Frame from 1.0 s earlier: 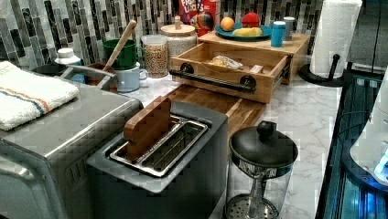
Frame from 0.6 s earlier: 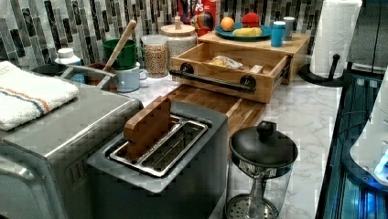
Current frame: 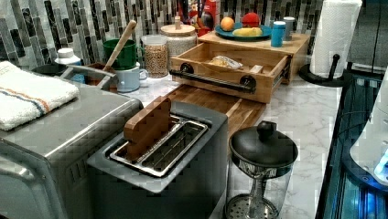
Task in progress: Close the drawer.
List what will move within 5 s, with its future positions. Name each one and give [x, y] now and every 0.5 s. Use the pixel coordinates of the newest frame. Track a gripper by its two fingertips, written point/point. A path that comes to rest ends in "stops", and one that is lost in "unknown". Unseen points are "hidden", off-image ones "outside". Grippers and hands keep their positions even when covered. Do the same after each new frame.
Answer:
wooden drawer with black handle: [232, 69] [232, 69] [232, 69] [232, 69] [232, 69] [233, 68] [235, 67] [241, 62] [250, 55] stops
black robot gripper: [187, 24]/[200, 20] [186, 33]/[206, 30] [193, 59]/[198, 56] [196, 79]/[199, 76] [202, 96]/[204, 93] [207, 92]/[209, 90] [212, 89]/[214, 87] [221, 83]/[222, 81] [233, 74]/[234, 71] stops

